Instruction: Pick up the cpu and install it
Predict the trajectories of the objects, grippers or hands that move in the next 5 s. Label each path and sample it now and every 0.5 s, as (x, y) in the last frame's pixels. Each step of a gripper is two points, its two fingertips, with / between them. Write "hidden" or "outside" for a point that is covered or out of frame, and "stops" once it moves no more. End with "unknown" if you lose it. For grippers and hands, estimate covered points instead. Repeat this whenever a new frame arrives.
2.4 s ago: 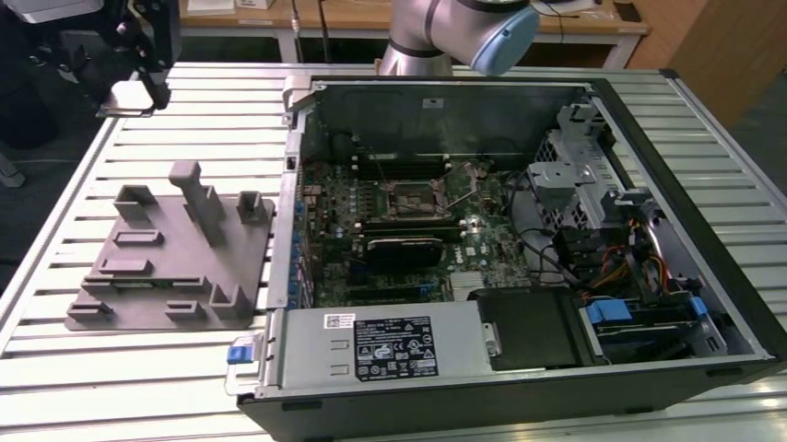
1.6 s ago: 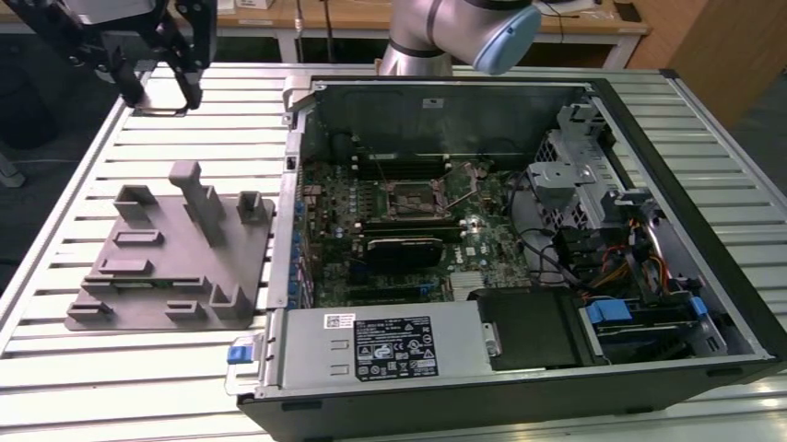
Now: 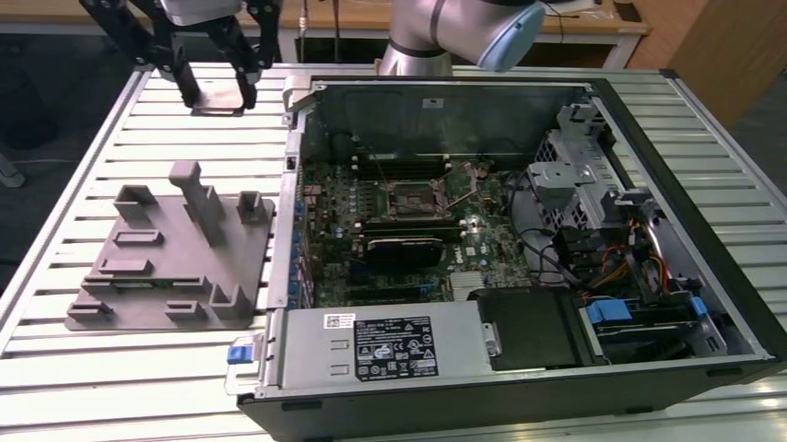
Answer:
silver CPU chip: (219, 97) (236, 97) (254, 97) (271, 97) (288, 97) (305, 97) (321, 96) (337, 96) (353, 96) (369, 97) (385, 97)
gripper: (251, 111)/(202, 110) (268, 111)/(219, 110) (284, 111)/(236, 110) (300, 111)/(253, 110) (317, 111)/(269, 110) (333, 111)/(286, 110) (349, 111)/(303, 110) (365, 111)/(319, 110) (380, 111)/(334, 110) (395, 111)/(350, 110) (408, 112)/(362, 111)

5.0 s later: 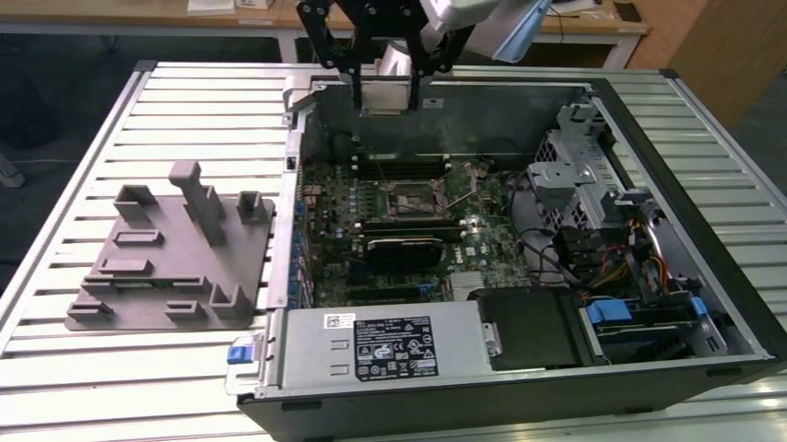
silver CPU chip: (385, 97) (392, 105) (398, 112) (402, 119) (406, 126) (408, 133) (410, 140) (411, 147) (412, 153) (413, 160) (414, 166)
gripper: (408, 112)/(362, 111) (415, 119)/(370, 118) (421, 126)/(377, 125) (425, 133)/(382, 132) (428, 140)/(386, 138) (429, 146)/(388, 145) (430, 153)/(390, 151) (431, 159)/(391, 157) (432, 165)/(393, 163) (432, 170)/(394, 169) (433, 176)/(395, 174)

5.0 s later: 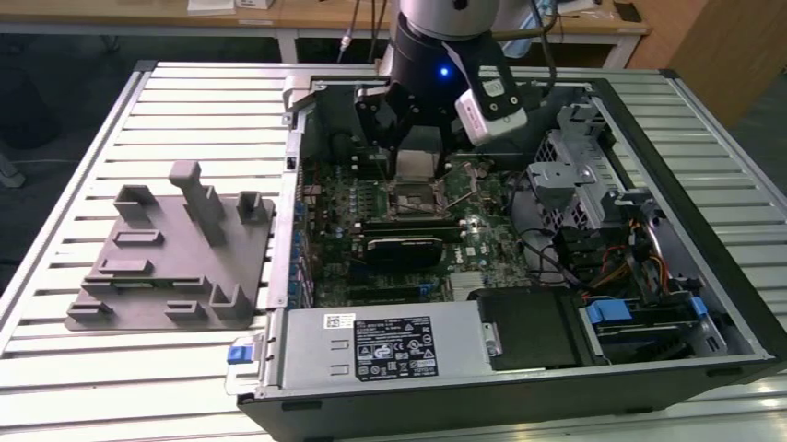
silver CPU chip: (414, 166) (416, 170) (417, 175) (418, 179) (420, 182) (422, 185) (424, 188) (426, 190) stops
gripper: (433, 176)/(395, 174) (433, 181)/(396, 179) (434, 186)/(397, 184) (435, 191)/(399, 189) (437, 196)/(401, 193) (439, 200)/(405, 197) (440, 199)/(406, 197) (441, 199)/(407, 196) (445, 199)/(411, 198) stops

